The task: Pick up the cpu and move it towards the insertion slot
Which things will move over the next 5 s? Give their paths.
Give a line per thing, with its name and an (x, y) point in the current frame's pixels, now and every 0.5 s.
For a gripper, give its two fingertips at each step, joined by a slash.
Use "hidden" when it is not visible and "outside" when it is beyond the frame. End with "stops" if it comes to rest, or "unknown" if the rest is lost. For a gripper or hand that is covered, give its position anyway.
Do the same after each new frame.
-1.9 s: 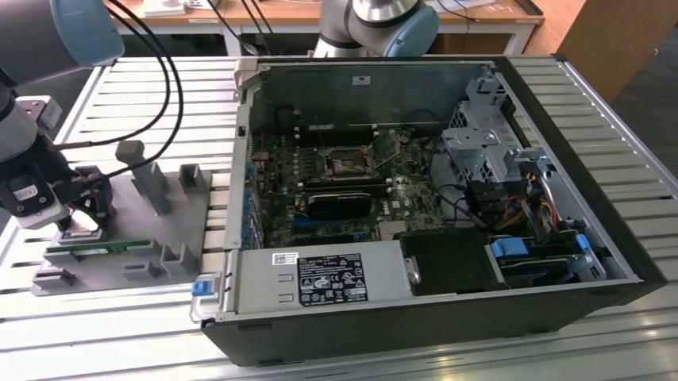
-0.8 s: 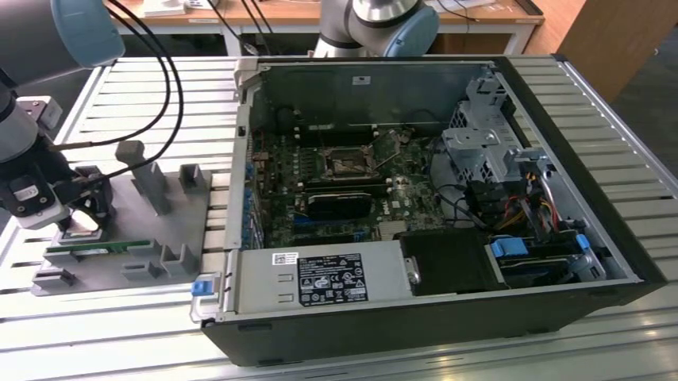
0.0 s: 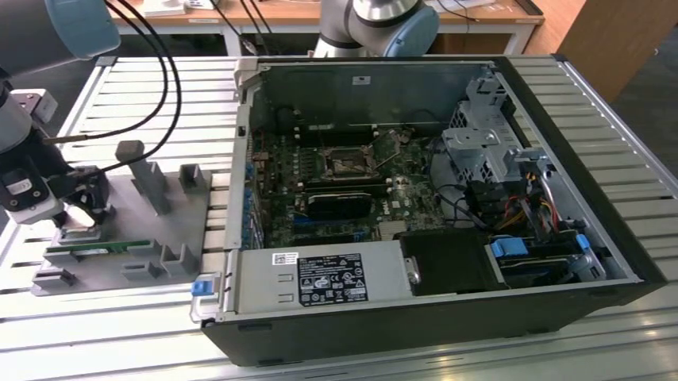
square silver CPU: (79, 231) (77, 228) (75, 226) (73, 224) (72, 223) (69, 221) (68, 220) (68, 219) stops
gripper: (102, 218)/(71, 220) (100, 216)/(68, 218) (100, 215)/(68, 217) (99, 213)/(67, 215) (98, 211)/(65, 213) (96, 209)/(64, 211) (95, 208)/(63, 211) stops

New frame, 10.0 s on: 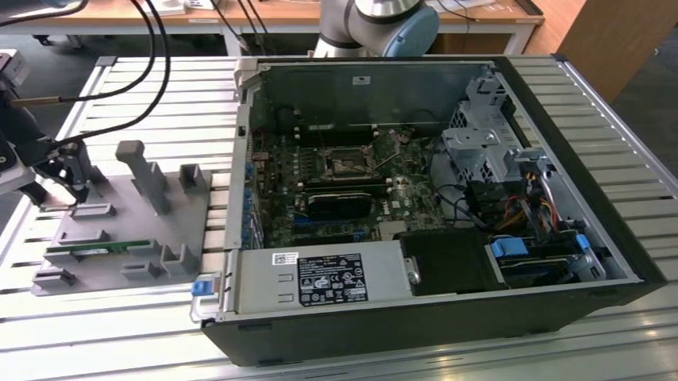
square silver CPU: (56, 207) (55, 206) (54, 205) (53, 203) (53, 202) (52, 200) (50, 199) (50, 198) (49, 197) stops
gripper: (85, 196)/(51, 198) (84, 194)/(49, 197) (83, 193)/(48, 195) (81, 192)/(46, 194) (81, 191)/(46, 193) (80, 189)/(44, 191) (78, 188)/(43, 190) (78, 187)/(43, 189) (77, 185)/(41, 188) stops

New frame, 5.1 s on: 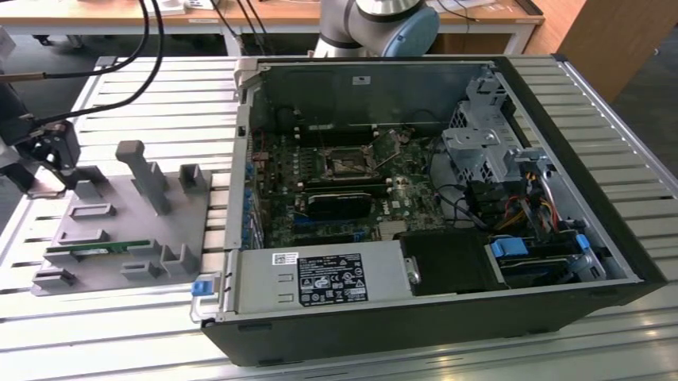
square silver CPU: (46, 194) (44, 192) (43, 191) (41, 189) (40, 187) (38, 185) (37, 183) (35, 181) (34, 179) stops
gripper: (75, 182)/(39, 184) (74, 181)/(38, 183) (73, 179)/(36, 182) (72, 178)/(35, 180) (70, 176)/(34, 178) (68, 174)/(32, 176) (67, 172)/(30, 174) (66, 170)/(29, 172) (65, 168)/(27, 170) stops

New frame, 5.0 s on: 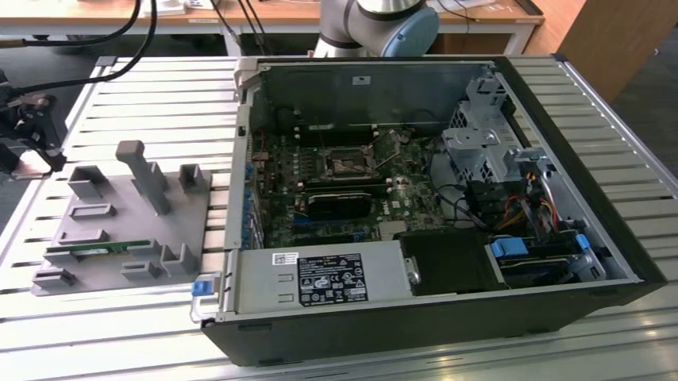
square silver CPU: (31, 175) (29, 173) (27, 171) (25, 168) (22, 165) (20, 163) (17, 160) (15, 157) (11, 153) (8, 150) (6, 147)
gripper: (62, 164)/(24, 166) (61, 162)/(23, 164) (59, 160)/(21, 162) (58, 158)/(19, 160) (56, 155)/(17, 157) (54, 152)/(15, 154) (52, 149)/(12, 151) (49, 145)/(9, 147) (46, 142)/(6, 144) (44, 139)/(4, 141) (42, 137)/(1, 138)

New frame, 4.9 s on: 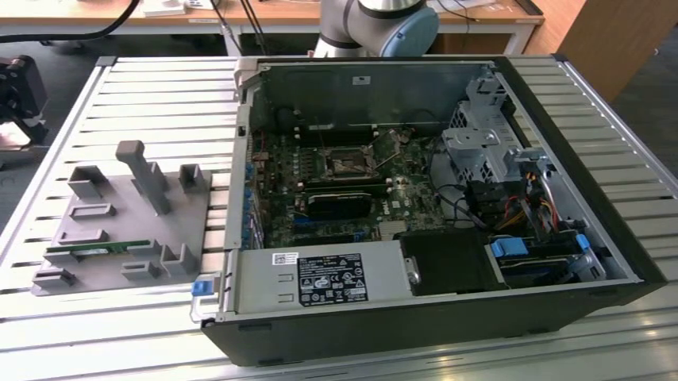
gripper: (43, 137)/(2, 139) (41, 134)/outside (39, 132)/outside (37, 129)/outside (35, 126)/outside (33, 124)/outside (31, 120)/outside (28, 117)/outside (25, 113)/outside (21, 108)/outside (17, 104)/outside

